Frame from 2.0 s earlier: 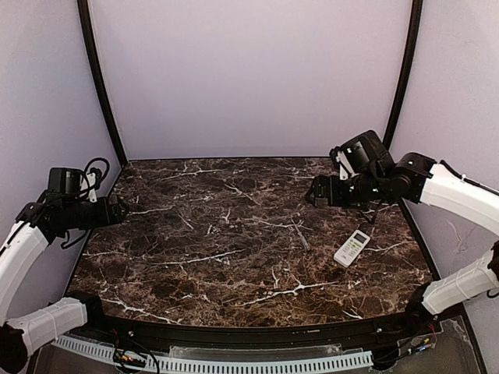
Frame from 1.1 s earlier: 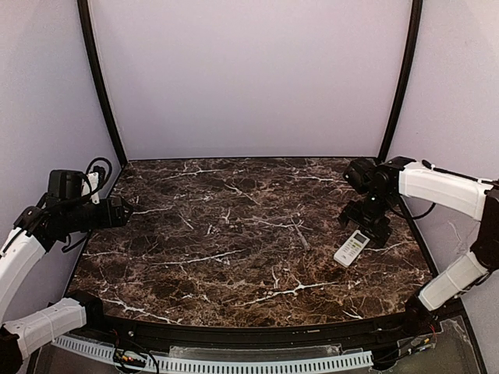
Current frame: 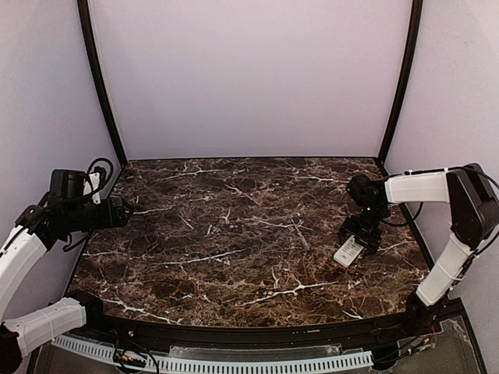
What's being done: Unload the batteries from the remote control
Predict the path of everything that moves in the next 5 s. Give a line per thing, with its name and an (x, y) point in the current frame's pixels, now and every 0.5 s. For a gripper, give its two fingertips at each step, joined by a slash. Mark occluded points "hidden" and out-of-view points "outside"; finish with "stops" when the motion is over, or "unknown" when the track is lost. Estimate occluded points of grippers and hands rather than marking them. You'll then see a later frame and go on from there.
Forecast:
white remote control: (352, 248) (353, 249) (350, 243) (329, 217) (291, 213) (266, 211) (251, 217) (239, 222) (238, 223) (236, 224) (224, 216)
robot's left gripper: (108, 212)/(132, 209) (108, 213)/(133, 210) (110, 213)/(134, 210) (124, 204)/(145, 203) (154, 196)/(161, 191) (185, 201)/(183, 195) (218, 200)/(217, 195) (231, 204)/(229, 201) (237, 200)/(235, 198) (234, 200)/(233, 196) (212, 199)/(218, 191)
robot's right gripper: (342, 243)/(364, 255) (346, 244)/(361, 253) (342, 239)/(357, 246) (322, 212)/(335, 220) (287, 213)/(294, 216) (261, 210)/(263, 210) (244, 222)/(244, 221) (237, 226)/(238, 225) (237, 228)/(237, 226) (237, 225)/(242, 221) (253, 208)/(270, 198)

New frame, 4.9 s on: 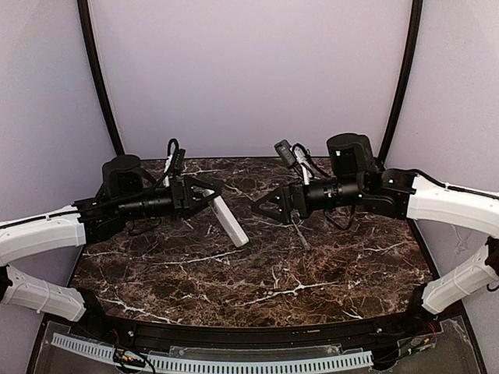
white remote control: (225, 217) (214, 209) (214, 208) (217, 199) (219, 191) (221, 190) (225, 199) (233, 201) (234, 208) (230, 213) (229, 211)
white battery cover: (238, 238) (231, 224) (232, 222) (236, 212) (239, 202) (241, 200) (246, 206) (257, 204) (261, 207) (259, 211) (256, 209)
robot's left gripper: (213, 199)/(219, 191) (198, 199)/(206, 186) (197, 200)/(204, 184) (202, 193)/(207, 174) (205, 187)/(208, 168) (203, 185)/(206, 166) (202, 197)/(207, 171) (183, 211)/(197, 205) (201, 219)/(206, 223) (216, 212)/(214, 212) (223, 210)/(220, 208)
robot's right gripper: (252, 209)/(269, 199) (250, 222)/(269, 206) (235, 229)/(256, 203) (227, 226)/(247, 205) (225, 216)/(239, 203) (227, 206)/(232, 201) (231, 213)/(235, 209) (253, 204)/(255, 202) (255, 221)/(255, 221) (251, 216)/(250, 216) (249, 216)/(248, 216)

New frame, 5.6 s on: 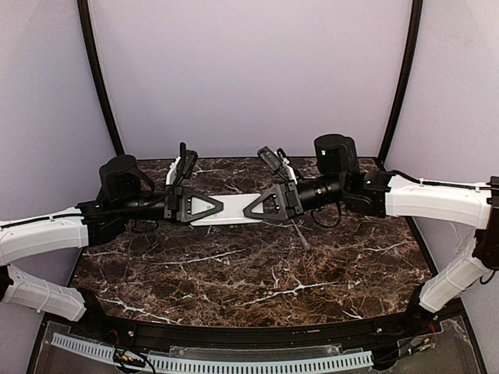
white remote control: (227, 210) (222, 213) (218, 219) (227, 214) (235, 211) (234, 212) (234, 212) (234, 212) (232, 211) (234, 209) (235, 206)
white battery cover: (253, 208) (246, 212) (239, 220) (249, 215) (258, 211) (257, 212) (258, 213) (257, 213) (257, 212) (260, 209) (263, 206)
robot's left gripper: (222, 208)/(222, 207) (218, 211)/(220, 210) (214, 217)/(216, 216) (226, 213)/(227, 211) (230, 209)/(231, 207) (230, 211)/(231, 209) (230, 212)/(231, 210) (229, 213)/(230, 211) (228, 212)/(229, 210) (229, 208)/(230, 206) (230, 205)/(229, 203)
robot's right gripper: (245, 213)/(248, 213) (258, 202)/(268, 204) (260, 201)/(276, 208) (256, 206)/(266, 214) (254, 211)/(260, 217) (251, 214)/(255, 220) (250, 214)/(254, 219) (249, 213)/(252, 217) (249, 212)/(251, 216) (254, 211)/(254, 214) (257, 209)/(256, 210)

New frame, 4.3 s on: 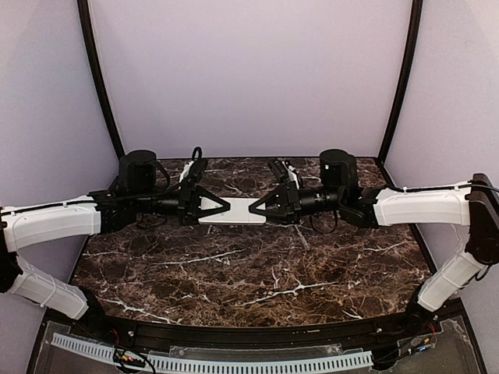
robot's right gripper: (250, 211)/(251, 214) (257, 208)/(256, 209) (256, 209)/(256, 210) (255, 214)/(257, 221) (262, 206)/(273, 217) (258, 203)/(276, 212) (251, 210)/(270, 216) (254, 212)/(268, 216) (256, 214)/(265, 216) (258, 213)/(266, 215) (260, 211)/(268, 213)

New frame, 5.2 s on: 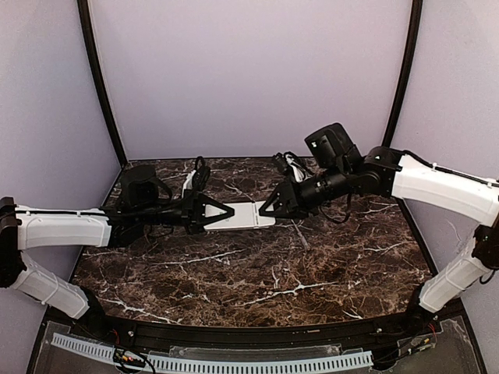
white remote control: (238, 216) (238, 216) (238, 215) (237, 217) (235, 219) (235, 219) (236, 221) (235, 222) (232, 223) (229, 230) (228, 241)
white battery cover: (266, 213) (267, 213) (266, 213) (264, 215) (262, 217) (262, 217) (263, 220) (267, 222) (274, 223) (318, 217) (343, 225)
robot's left gripper: (232, 214)/(232, 212) (232, 214)/(232, 212) (232, 214)/(232, 212) (231, 216)/(232, 213) (231, 219)/(232, 216) (232, 219)/(233, 216) (232, 220)/(234, 218) (232, 222)/(234, 220) (229, 222)/(231, 220) (224, 231)/(227, 229) (223, 239)/(225, 238)
robot's right gripper: (262, 212)/(269, 213) (264, 212)/(270, 213) (264, 211)/(269, 213) (264, 208)/(274, 211) (261, 212)/(277, 215) (256, 222)/(274, 225) (256, 224)/(270, 225) (261, 226)/(271, 226) (269, 225)/(280, 225) (319, 219)/(328, 220) (339, 229)/(348, 231)

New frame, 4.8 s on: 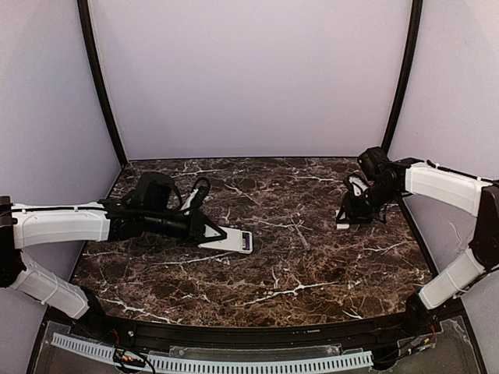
white remote control: (227, 239) (229, 244) (234, 251) (245, 248) (249, 246) (243, 248) stops
white battery cover: (342, 220) (344, 234) (342, 240) stops
robot's left gripper: (223, 238)/(225, 236) (226, 243)/(228, 241) (231, 249)/(234, 247) (247, 244)/(250, 243) (245, 243)/(250, 242) (229, 248)/(241, 245) (210, 240)/(235, 240) (177, 227)/(204, 232) (171, 238)/(195, 242) (175, 239)/(197, 242) (176, 239)/(197, 243)
robot's right gripper: (337, 221)/(346, 222) (340, 234)/(349, 236) (338, 235)/(356, 238) (341, 221)/(363, 226) (342, 219)/(363, 226) (343, 220)/(364, 226) (332, 226)/(353, 230) (301, 235)/(325, 233) (299, 246)/(319, 241) (302, 246)/(315, 242) (306, 246)/(310, 245)

